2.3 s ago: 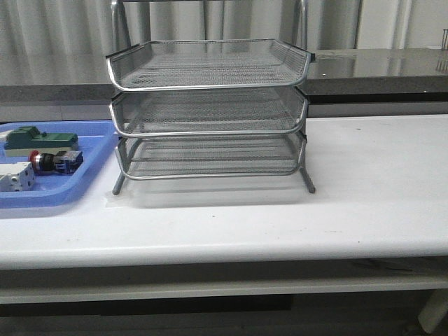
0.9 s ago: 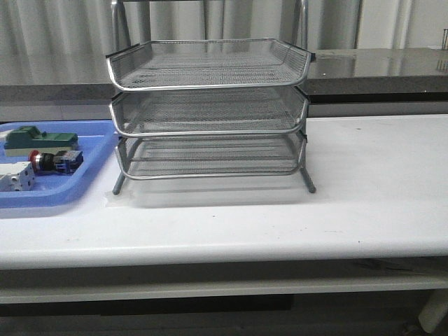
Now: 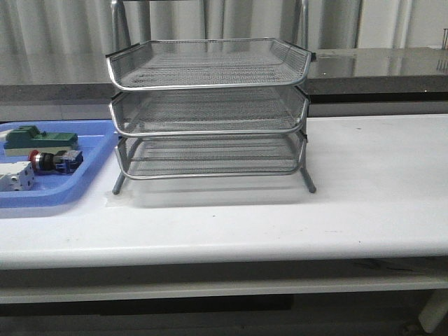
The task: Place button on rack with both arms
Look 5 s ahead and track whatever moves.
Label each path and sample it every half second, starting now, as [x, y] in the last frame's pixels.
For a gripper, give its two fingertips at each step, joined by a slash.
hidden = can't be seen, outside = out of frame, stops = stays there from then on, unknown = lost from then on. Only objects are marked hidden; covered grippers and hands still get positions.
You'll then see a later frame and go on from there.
silver mesh tray: [209, 112] [209, 112] [209, 112] [209, 112] [209, 112] [208, 112] [207, 113] [207, 124] [206, 138] [206, 142] [206, 142]
robot's right gripper: outside [426, 41]/outside [339, 68]/[367, 104] [303, 92]/[325, 124] [272, 107]/[293, 136] [275, 120]/[285, 133] [276, 125]/[280, 132] [287, 156]/[293, 164] [308, 181]/[315, 191] [301, 157]/[335, 195] [344, 146]/[387, 174]

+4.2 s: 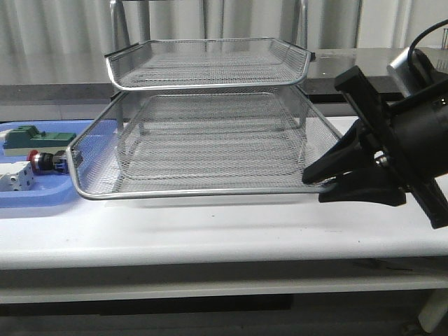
robot's right gripper: [308, 181]/[320, 196] [305, 140]/[341, 178] [392, 117]/[442, 137] outside outside outside outside outside outside stops

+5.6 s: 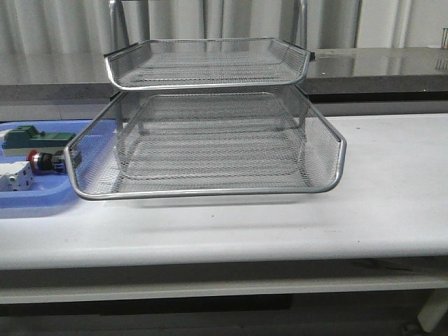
red push button switch: [56, 162] [56, 162] [56, 162] [56, 162] [56, 162] [55, 162] [52, 153] [43, 106] hidden hidden [181, 55]
robot's left gripper: outside outside/[15, 91] [30, 110]/[47, 134] [44, 136]/[59, 159] [50, 145]/[63, 168] [52, 156]/[64, 178] [53, 161]/[59, 171] [43, 105]/[51, 114] [11, 1]/[25, 11] outside outside

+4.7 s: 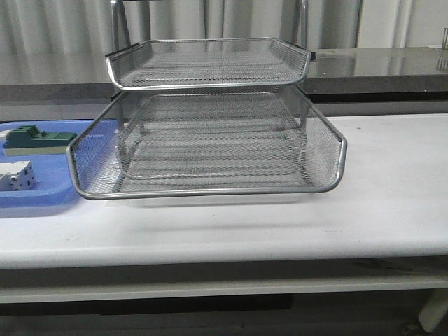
red push button switch: hidden [181, 55] [199, 136] [201, 142] [203, 148] stops
robot's left gripper: outside [191, 53]/[203, 62] [210, 137]/[221, 148] [208, 134]/[226, 152] [205, 81]/[230, 97] outside outside outside outside outside outside

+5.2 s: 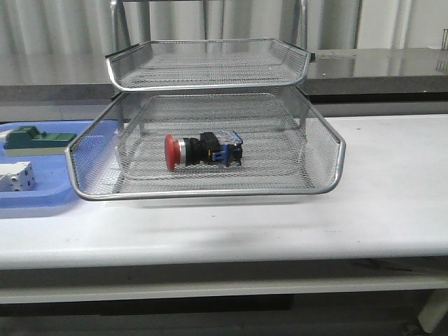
red push button switch: [204, 150] [204, 150] [204, 150] [204, 150] [204, 150] [207, 135] [208, 121] [209, 113] stops
silver mesh tray: [206, 142] [206, 142] [206, 142] [206, 142] [206, 142] [208, 131] [208, 120] [209, 114] stops
robot's right gripper: outside outside outside [370, 165]/[370, 165] [254, 267]/[254, 267] [213, 249]/[213, 249] [215, 193]/[215, 193] [224, 159]/[224, 159] [233, 181]/[233, 181] [274, 138]/[274, 138] [414, 62]/[414, 62]

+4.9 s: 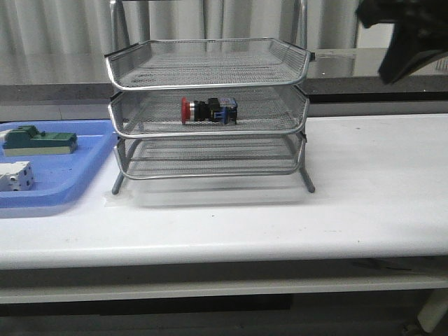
robot's right gripper: [387, 76]/[387, 76] outside outside outside outside outside outside outside stops

